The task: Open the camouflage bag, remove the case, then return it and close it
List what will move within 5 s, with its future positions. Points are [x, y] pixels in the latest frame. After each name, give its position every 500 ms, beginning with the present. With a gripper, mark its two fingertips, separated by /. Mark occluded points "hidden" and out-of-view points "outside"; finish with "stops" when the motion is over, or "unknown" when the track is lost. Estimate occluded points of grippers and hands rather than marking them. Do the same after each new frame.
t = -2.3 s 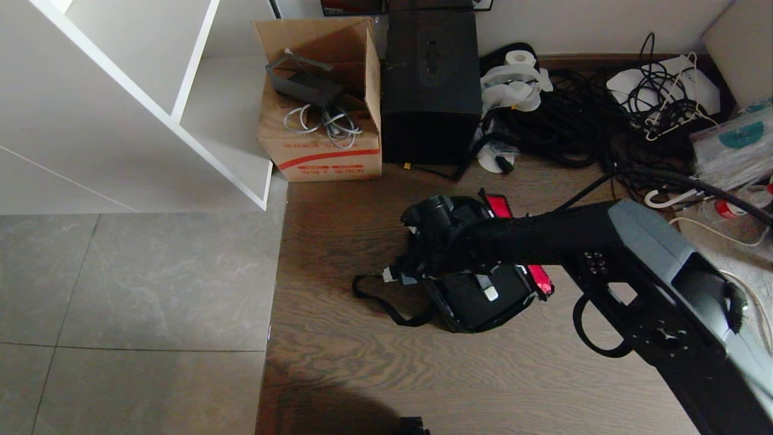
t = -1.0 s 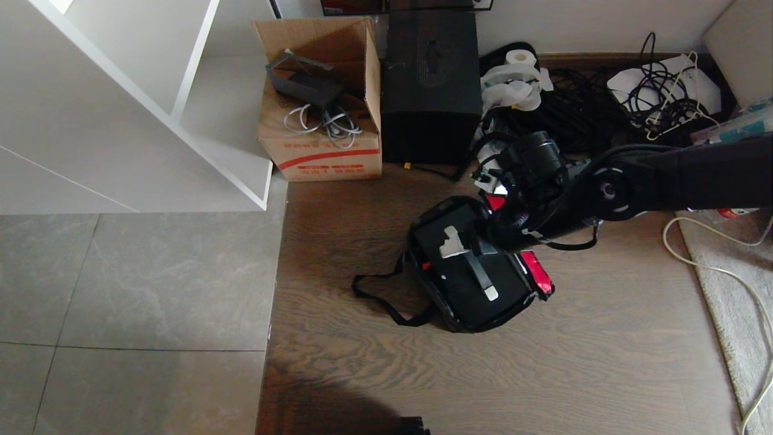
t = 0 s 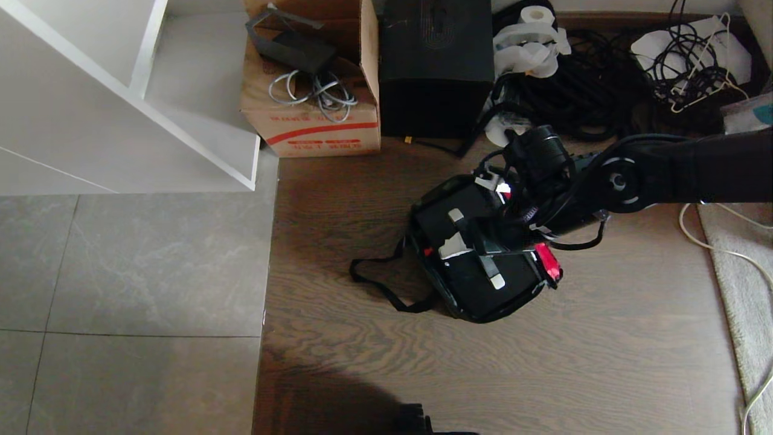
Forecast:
camouflage bag with red lining: [478, 248] [483, 234] [485, 231] [486, 230] [486, 230] [486, 230] [486, 230] [486, 230] [486, 230] [490, 224] [490, 224]
robot's right gripper: [436, 244]/[478, 241] [432, 237]/[474, 235] [415, 226]/[457, 224] [395, 227]/[438, 220] [375, 232]/[420, 220] [374, 239]/[420, 226] [376, 238]/[421, 226] [378, 225]/[424, 211] [382, 233]/[426, 214] [390, 230]/[432, 207] [386, 240]/[428, 220]

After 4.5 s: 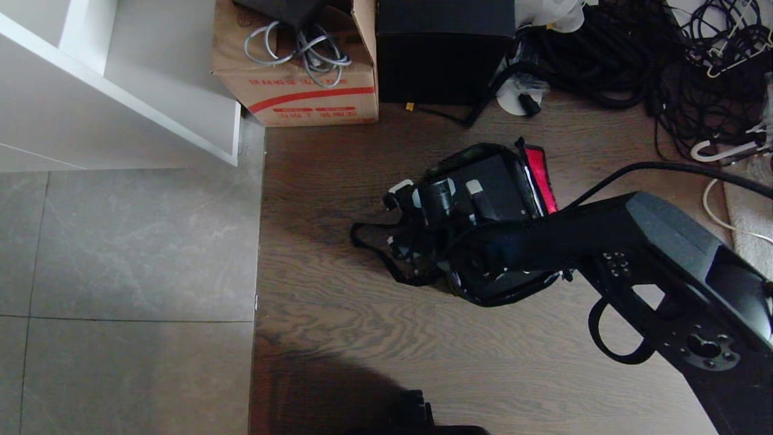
robot's right gripper: [391, 232]/[432, 209] [385, 239]/[427, 219] [363, 234]/[409, 223] [352, 226]/[400, 214] [367, 223]/[412, 208] [378, 224]/[421, 206] [375, 229]/[417, 212] [370, 210]/[414, 197] [368, 182]/[416, 173] [371, 193]/[418, 182] [386, 238]/[431, 223]

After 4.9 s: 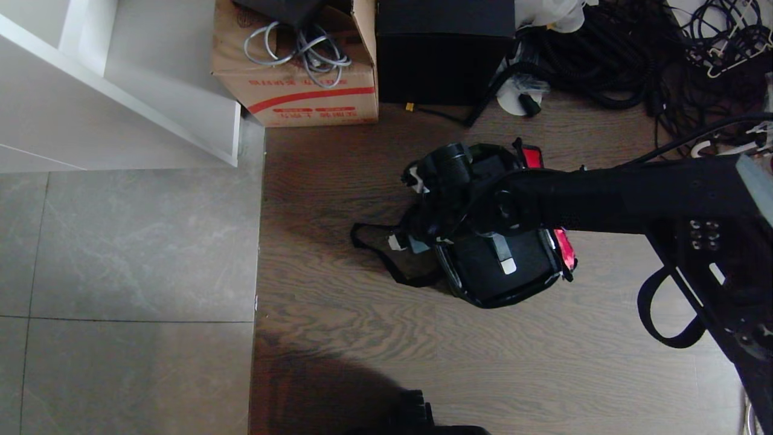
camouflage bag with red lining: [488, 225] [488, 225] [488, 225] [492, 225] [503, 215] [531, 193] [548, 181] stops
robot's right gripper: [385, 234]/[430, 220] [389, 262]/[432, 245] [400, 278]/[414, 273] [436, 273]/[436, 272] [467, 263]/[468, 263] [546, 242]/[547, 242] [541, 241]/[541, 240] [479, 212]/[480, 212] [477, 191]/[489, 188] [504, 167]/[536, 163] [506, 145]/[546, 143]

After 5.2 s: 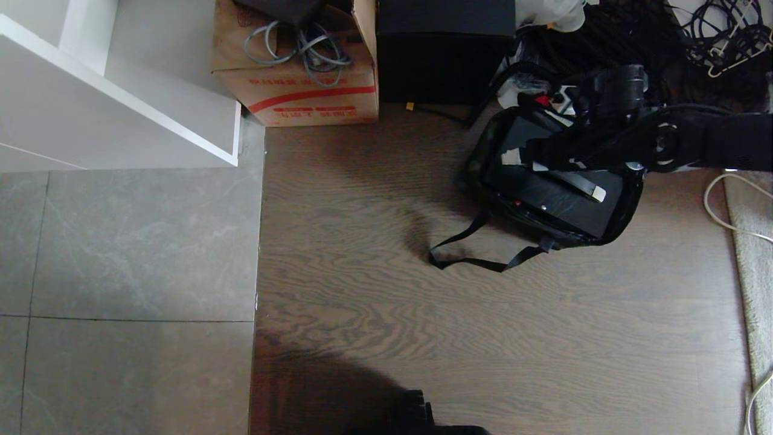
camouflage bag with red lining: [551, 178] [549, 183] [544, 198] [542, 208] [541, 215] stops
robot's right gripper: [503, 147]/[544, 145] [495, 150]/[536, 148] [487, 202]/[523, 200] [478, 203]/[513, 201] [443, 214]/[482, 205] [423, 218]/[466, 202] [431, 218]/[475, 196] [420, 230]/[464, 207] [421, 231]/[464, 209] [425, 229]/[467, 207] [426, 235]/[466, 211]

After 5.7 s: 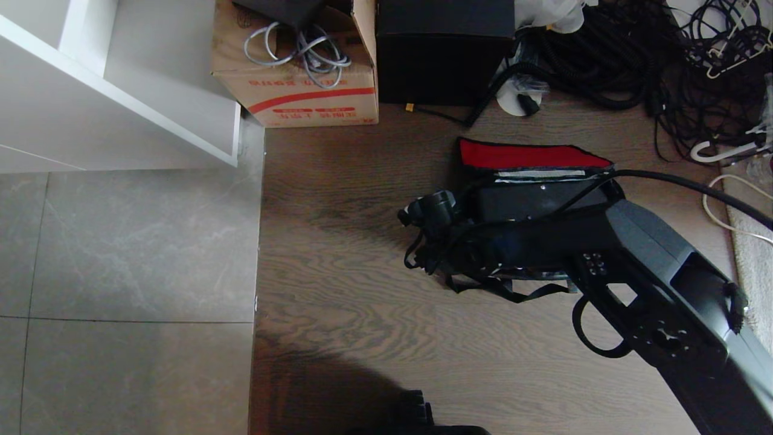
robot's right gripper: [418, 252]/[455, 226] [418, 243]/[457, 216] [425, 232]/[466, 204] [427, 232]/[466, 206] [427, 241]/[463, 215] [410, 247]/[449, 225] [398, 242]/[440, 232] [414, 228]/[457, 220] [424, 226]/[468, 213] [425, 234]/[467, 219] [422, 250]/[463, 234]

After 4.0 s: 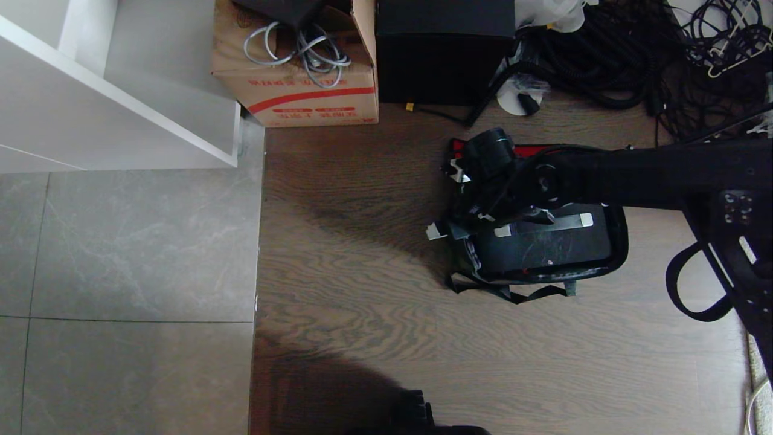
robot's right gripper: [424, 226]/[468, 213] [425, 234]/[467, 219] [422, 250]/[463, 234] [420, 249]/[461, 235] [419, 252]/[457, 239] [438, 241]/[440, 240] [455, 225]/[456, 224] [468, 220]/[469, 220] [457, 240]/[472, 232] [445, 239]/[475, 224] [424, 228]/[464, 218]

